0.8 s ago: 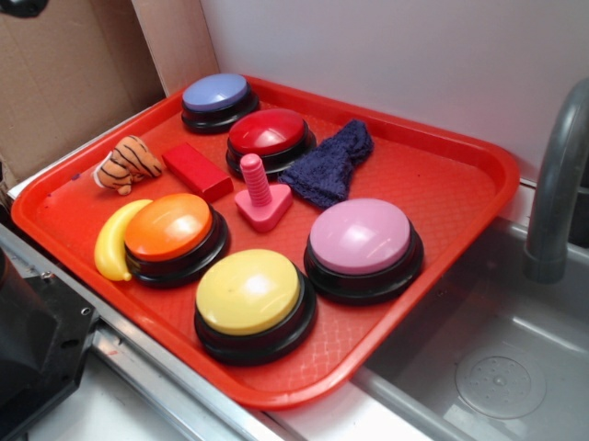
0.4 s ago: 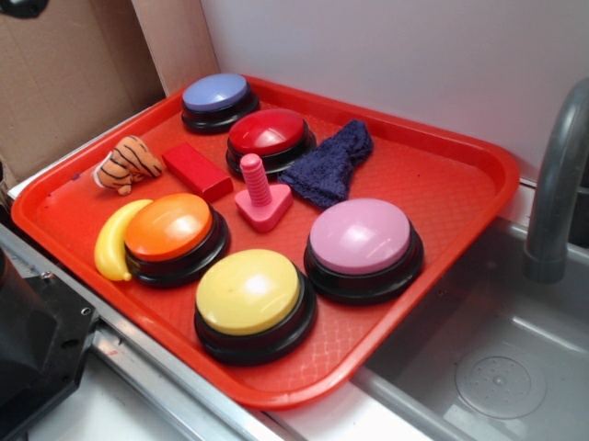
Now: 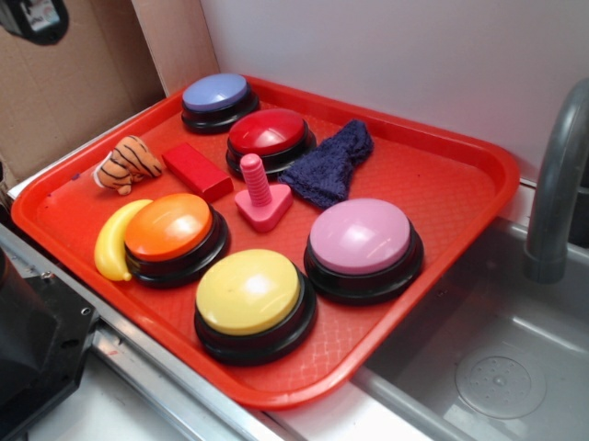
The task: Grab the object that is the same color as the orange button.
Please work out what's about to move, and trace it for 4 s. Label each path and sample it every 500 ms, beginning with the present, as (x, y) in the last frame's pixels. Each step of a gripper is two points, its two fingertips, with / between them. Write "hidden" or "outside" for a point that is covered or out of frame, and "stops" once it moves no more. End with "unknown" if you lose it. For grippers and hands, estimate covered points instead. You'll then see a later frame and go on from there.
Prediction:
orange striped plush tiger: (128, 164) (128, 164) (128, 164) (128, 164) (128, 164) (127, 164) (124, 164) (125, 161) (124, 116)
robot's right gripper: (12, 20)/(56, 37) (42, 44)/(83, 63) (57, 66)/(101, 86) (72, 95)/(111, 113) (92, 124)/(128, 142) (118, 151)/(150, 170) (121, 171)/(152, 190) (125, 176)/(148, 189) (123, 139)/(149, 148)

